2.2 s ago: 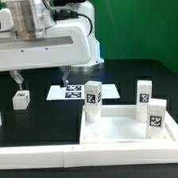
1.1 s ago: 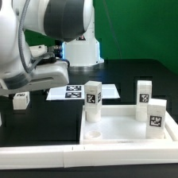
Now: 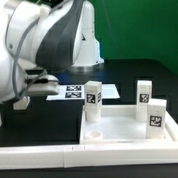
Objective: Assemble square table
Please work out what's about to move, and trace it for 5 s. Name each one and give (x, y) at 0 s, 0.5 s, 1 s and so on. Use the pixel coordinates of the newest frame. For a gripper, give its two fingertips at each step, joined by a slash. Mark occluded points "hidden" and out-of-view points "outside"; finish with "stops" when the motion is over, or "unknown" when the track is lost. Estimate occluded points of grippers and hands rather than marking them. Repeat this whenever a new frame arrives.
white table leg: (22, 99) (22, 99) (24, 98) (28, 91) (33, 83) (41, 79) (55, 79) (70, 82) (84, 92) (91, 103) (94, 112)
gripper: (9, 95)/(34, 93) (11, 99)/(33, 98) (17, 97)/(28, 97) (18, 85)/(31, 84) (33, 73)/(46, 71) (28, 73)/(42, 72) (55, 69)/(70, 69) (72, 74)/(88, 74) (74, 78)/(90, 78) (83, 93)/(99, 93) (90, 103)/(105, 103)

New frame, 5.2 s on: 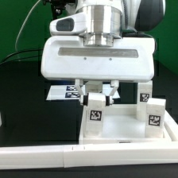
white square tabletop with legs: (127, 125) (127, 125) (127, 125) (127, 125) (127, 125) (129, 122) (129, 123) (131, 126) (130, 126) stops
gripper: (88, 105)/(104, 105) (79, 105)/(112, 106) (78, 106)/(114, 106) (76, 105)/(113, 102) (80, 111)/(117, 110) (89, 111)/(103, 111) (87, 111)/(100, 112) (89, 114)/(97, 117) (89, 114)/(97, 117) (84, 113)/(103, 119) (81, 116)/(105, 122)

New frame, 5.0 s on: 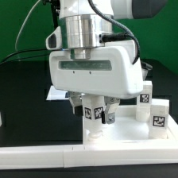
white table leg: (94, 116) (94, 116) (95, 116) (96, 116) (98, 115) (99, 117) (97, 117) stops
gripper: (81, 116)/(105, 122) (71, 104)/(108, 102) (84, 107)/(119, 102) (87, 106)/(110, 103) (88, 107)/(104, 108) (85, 107)/(94, 110) (83, 107)/(84, 112) (84, 107)/(103, 112) (82, 108)/(115, 110) (83, 109)/(113, 108) (91, 108)/(106, 109)

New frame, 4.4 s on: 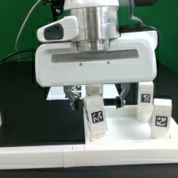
gripper: (79, 109)/(116, 107) (90, 108)/(106, 109) (96, 107)/(106, 110) (100, 107)/(107, 111) (89, 106)/(120, 109) (83, 109)/(120, 106) (92, 108)/(108, 108) (92, 109)/(103, 112) (94, 108)/(99, 112) (87, 107)/(116, 112) (86, 109)/(122, 109)

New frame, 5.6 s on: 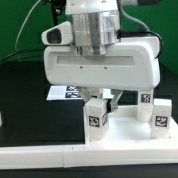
gripper: (94, 109)/(108, 111) (105, 109)/(110, 114) (103, 108)/(111, 116) (93, 108)/(121, 113) (82, 112)/(119, 112) (91, 111)/(107, 112) (91, 111)/(98, 115) (87, 108)/(101, 116) (82, 109)/(117, 112) (80, 113)/(116, 110) (90, 111)/(106, 112)

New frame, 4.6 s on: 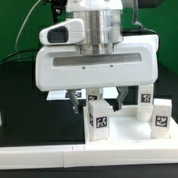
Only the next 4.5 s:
gripper: (80, 113)/(116, 110) (90, 111)/(106, 112) (95, 110)/(103, 113) (99, 109)/(101, 114) (87, 110)/(112, 115) (86, 111)/(123, 111) (89, 111)/(111, 112) (93, 109)/(103, 113) (98, 109)/(101, 113) (101, 108)/(98, 114)

